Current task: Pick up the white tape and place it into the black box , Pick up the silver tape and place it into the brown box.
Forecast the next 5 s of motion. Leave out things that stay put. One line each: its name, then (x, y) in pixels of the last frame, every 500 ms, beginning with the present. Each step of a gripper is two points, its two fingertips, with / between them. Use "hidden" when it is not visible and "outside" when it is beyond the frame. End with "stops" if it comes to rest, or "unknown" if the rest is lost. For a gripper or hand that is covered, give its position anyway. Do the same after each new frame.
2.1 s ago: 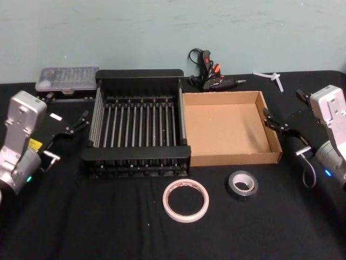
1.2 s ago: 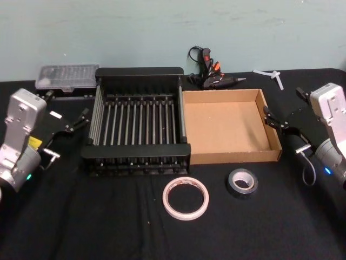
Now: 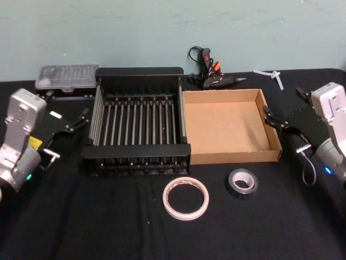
robot's right gripper: (264, 104)/(295, 89) (262, 109)/(292, 94) (256, 132)/(286, 116) (252, 165)/(281, 149) (249, 178)/(278, 164) (243, 178)/(271, 164) (240, 176)/(267, 162) (239, 176)/(267, 163) (240, 176)/(267, 163) (245, 173)/(261, 166) (252, 171)/(256, 169)

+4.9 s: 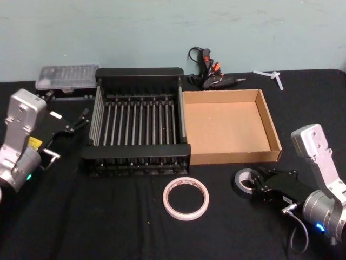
silver tape roll: (248, 183) (246, 182) (244, 170) (239, 151) (231, 132) (223, 113) (221, 110) (221, 116) (222, 122) stops
robot's right gripper: (251, 171)/(257, 169) (252, 170)/(256, 168) (249, 157)/(253, 155) (240, 130)/(245, 128) (233, 98)/(237, 96) (226, 88)/(230, 86) (225, 100)/(229, 98) (223, 100)/(230, 98) (217, 102)/(235, 95) (213, 103)/(239, 93) (213, 102)/(239, 92)

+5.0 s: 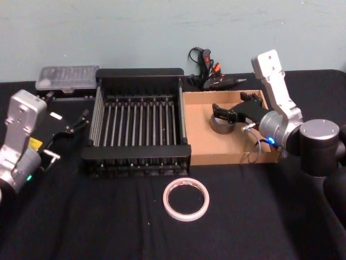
robot's right gripper: (213, 102)/(239, 92) (217, 110)/(244, 99) (219, 137)/(246, 120) (213, 175)/(238, 153) (201, 190)/(226, 167) (192, 188)/(217, 166) (184, 185)/(209, 164) (181, 187)/(205, 165) (181, 189)/(205, 168) (181, 190)/(206, 169) (185, 186)/(202, 171)

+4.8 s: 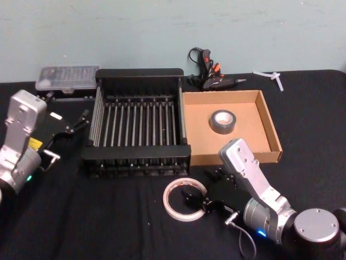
white tape roll: (186, 200) (186, 200) (186, 199) (186, 197) (184, 187) (179, 169) (171, 130) (163, 113) (156, 111) (150, 109) (148, 112)
robot's right gripper: (183, 188)/(204, 170) (188, 183)/(199, 174) (194, 180)/(196, 178) (193, 179)/(196, 177) (191, 170)/(193, 167) (187, 149)/(190, 146) (183, 110)/(186, 108) (170, 85)/(173, 83) (158, 83)/(160, 81) (157, 85)/(160, 83) (150, 87)/(164, 78)

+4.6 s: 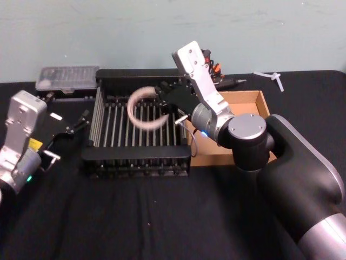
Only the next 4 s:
white tape roll: (148, 108) (148, 113) (148, 118) (148, 123) stops
robot's right gripper: (156, 85)/(160, 82) (148, 88)/(165, 78) (144, 91)/(171, 75) (149, 82)/(177, 67) (192, 63)/(223, 51) (236, 77)/(267, 67) (241, 94)/(271, 86) stops

